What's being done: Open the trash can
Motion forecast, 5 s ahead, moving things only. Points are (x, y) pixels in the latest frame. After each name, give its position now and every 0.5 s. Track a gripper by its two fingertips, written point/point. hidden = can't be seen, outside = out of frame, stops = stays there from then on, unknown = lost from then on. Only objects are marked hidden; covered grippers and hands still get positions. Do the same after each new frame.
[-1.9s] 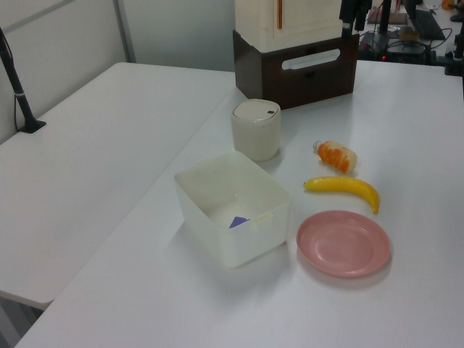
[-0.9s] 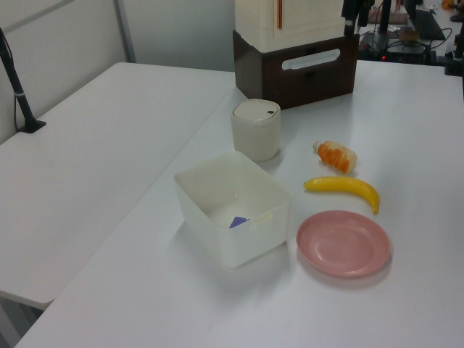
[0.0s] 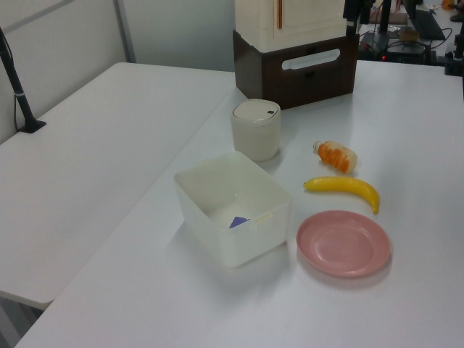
gripper: (363, 24)/(350, 35) (363, 24)/(350, 36) (363, 25)/(350, 37) (363, 25)/(350, 37) (362, 28)/(350, 40) (336, 58)/(330, 64) (289, 80)/(289, 80) (278, 103)/(278, 103) (271, 110)/(271, 110) (267, 109)/(267, 109) (265, 109)/(265, 109)

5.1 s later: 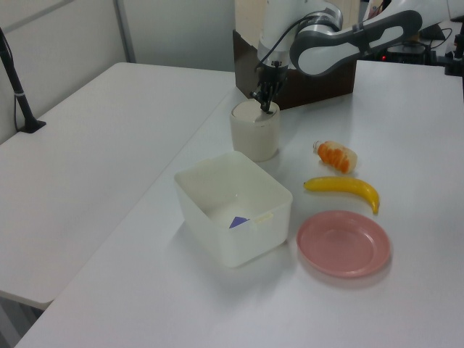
gripper: (265, 109)/(265, 109) (263, 100)/(262, 100) (284, 49)/(283, 50) (331, 44)/(331, 44) (359, 27)/(358, 27) (366, 22)/(357, 30) (368, 20)/(356, 30) (367, 21)/(355, 32) (364, 27)/(355, 37) stops

